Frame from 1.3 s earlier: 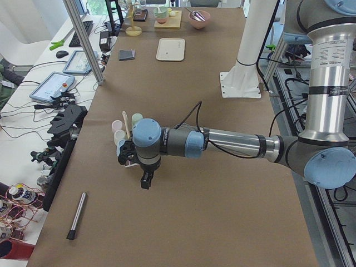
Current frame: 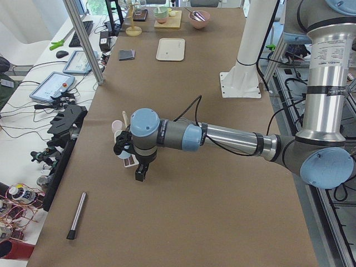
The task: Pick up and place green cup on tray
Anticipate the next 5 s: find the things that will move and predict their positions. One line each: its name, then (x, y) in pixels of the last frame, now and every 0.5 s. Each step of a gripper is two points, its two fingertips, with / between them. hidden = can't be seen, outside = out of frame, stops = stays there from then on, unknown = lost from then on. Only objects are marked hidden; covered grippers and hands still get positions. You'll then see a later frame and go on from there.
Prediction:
robot's left gripper: (142, 176)/(150, 157) (137, 179)/(147, 161) (123, 172)/(137, 157) (121, 148)/(137, 138) (126, 123)/(142, 120) (134, 111)/(150, 114) (134, 105)/(149, 113) (134, 100)/(146, 112) (138, 102)/(148, 113) (137, 104)/(145, 115) (135, 108)/(143, 119)
robot's right gripper: (172, 7)/(173, 2) (172, 7)/(173, 2) (172, 10)/(173, 5) (170, 18)/(171, 13) (168, 24)/(170, 18) (168, 32)/(170, 27) (169, 36)/(171, 30) (169, 39)/(171, 34) (170, 41)/(172, 36) (171, 40)/(172, 39) (172, 40)/(172, 40)

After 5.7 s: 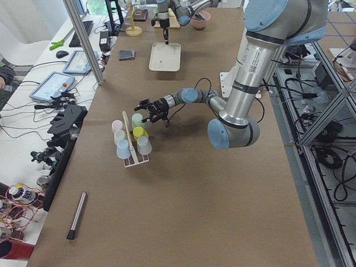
light green cup: (138, 121) (138, 121) (138, 121) (138, 121) (138, 121) (138, 121) (138, 120) (137, 120) (136, 118) (135, 114) (135, 110)
cream rectangular tray: (165, 57) (166, 71) (167, 82) (169, 87) stops
robot's left gripper: (134, 111)/(141, 122) (134, 115)/(141, 126) (134, 117)/(141, 127) (133, 117)/(140, 128) (133, 118)/(140, 128) (133, 118)/(140, 129) (133, 118)/(139, 128) (132, 119)/(137, 127) (131, 116)/(136, 125) (130, 113)/(136, 121) (130, 109)/(135, 117)
robot's right gripper: (166, 47)/(166, 46) (167, 59)/(167, 58) (166, 69)/(166, 69) (167, 74)/(167, 73) (166, 70)/(166, 68) (161, 49)/(162, 44) (165, 19)/(165, 14) (171, 4)/outside (174, 1)/outside stops

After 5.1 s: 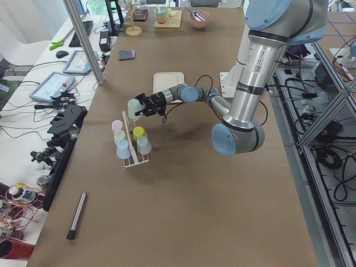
light green cup: (135, 108) (134, 103) (133, 98) (137, 89) (142, 81) (153, 76) (164, 71) (165, 72) (165, 75) (166, 77) (169, 77)
robot's left gripper: (129, 107)/(134, 115) (129, 102)/(133, 110) (129, 95)/(132, 104) (132, 83)/(134, 94) (140, 76)/(144, 86) (150, 70)/(157, 77) (159, 71)/(168, 71) (162, 69)/(170, 67) (161, 77)/(169, 74) (161, 79)/(169, 76) (164, 79)/(173, 76)

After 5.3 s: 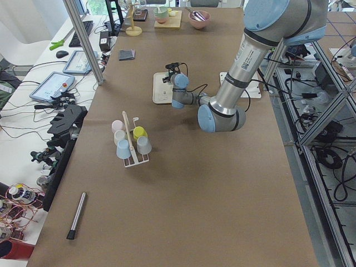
light green cup: (171, 77) (171, 78) (171, 79) (171, 80) (171, 81) (171, 82) (172, 83) (172, 85) (172, 85) (172, 85) hidden
robot's left gripper: (165, 78)/(174, 76) (166, 77)/(174, 75) (166, 77)/(174, 75) (167, 78)/(175, 76) (168, 79)/(176, 76) (167, 80)/(176, 77) (167, 81)/(175, 79) (165, 84)/(176, 81) (165, 86)/(176, 82) (167, 79)/(179, 76) (158, 75)/(170, 72)

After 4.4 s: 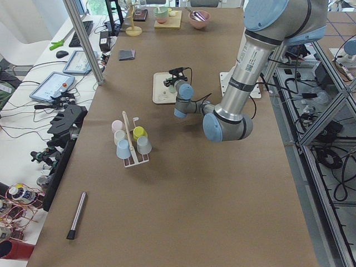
robot's left gripper: (167, 80)/(179, 77) (160, 75)/(172, 72) (145, 82)/(157, 78) (129, 93)/(140, 88) (113, 102)/(124, 95) (120, 133)/(127, 120) (140, 173)/(144, 155) (153, 195)/(157, 175) (156, 199)/(160, 179) (159, 201)/(161, 180) (161, 204)/(164, 183)

